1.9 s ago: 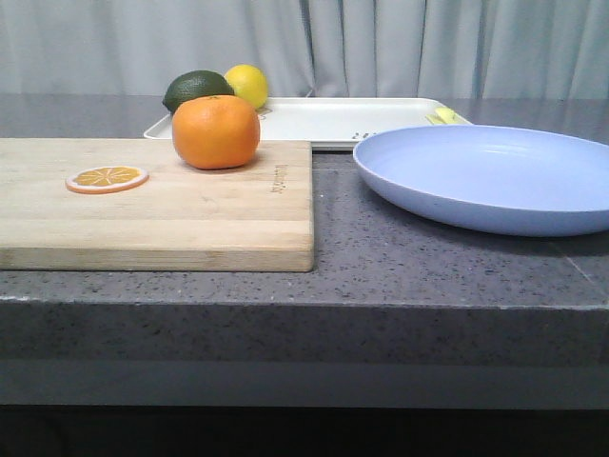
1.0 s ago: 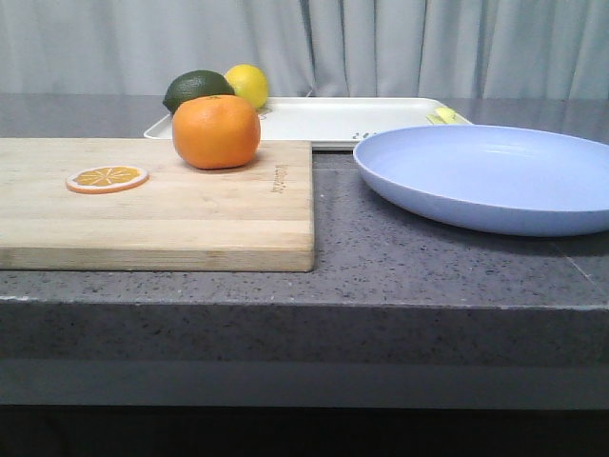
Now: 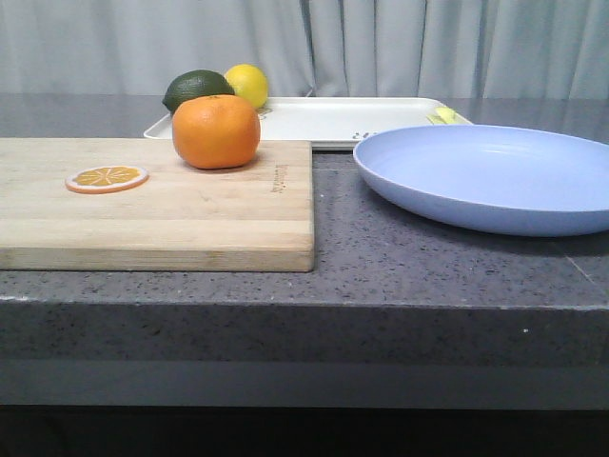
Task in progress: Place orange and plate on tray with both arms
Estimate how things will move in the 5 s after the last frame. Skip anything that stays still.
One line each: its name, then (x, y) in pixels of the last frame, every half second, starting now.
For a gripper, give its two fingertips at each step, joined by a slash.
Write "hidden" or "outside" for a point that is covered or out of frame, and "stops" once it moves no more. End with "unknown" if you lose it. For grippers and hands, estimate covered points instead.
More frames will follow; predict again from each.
whole orange: (216, 132) (216, 132) (216, 132) (216, 132) (216, 132) (216, 132) (217, 132) (294, 87) (402, 95) (488, 144) (490, 153)
left black gripper: outside outside outside outside outside outside (177, 139)/(274, 159) (254, 95)/(354, 112) (361, 102)/(463, 122) (445, 143)/(553, 168) (446, 144)/(560, 169)

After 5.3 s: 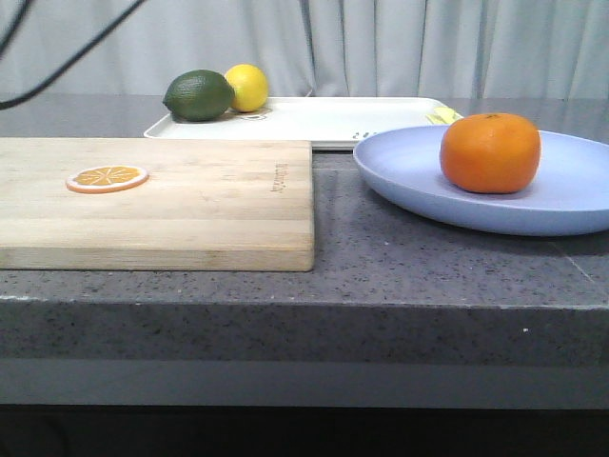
whole orange: (490, 153) (490, 153) (490, 153) (490, 153) (490, 153) (491, 154) (495, 160) (479, 136) (424, 85) (354, 59) (339, 93)
light blue plate: (494, 179) (494, 179) (494, 179) (494, 179) (494, 179) (495, 180) (498, 183) (484, 160) (430, 109) (359, 79) (344, 107)
right black gripper: outside outside outside outside outside outside outside outside (542, 121)/(551, 135) (451, 87)/(459, 101) (426, 108)/(433, 120)

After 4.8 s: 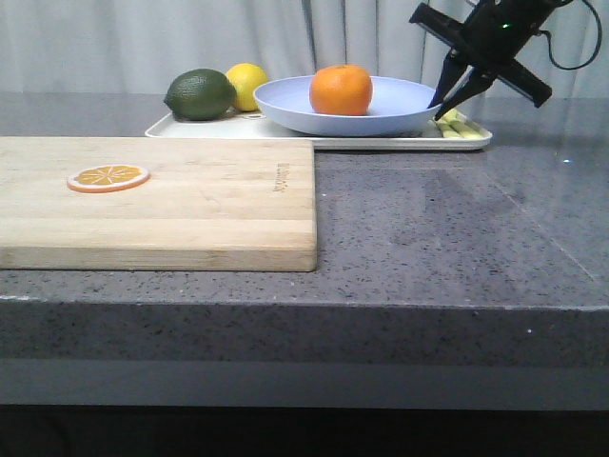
right black gripper: (429, 107)/(436, 119) (423, 110)/(432, 121) (420, 111)/(434, 121) (424, 84)/(444, 93) outside outside outside outside outside outside outside

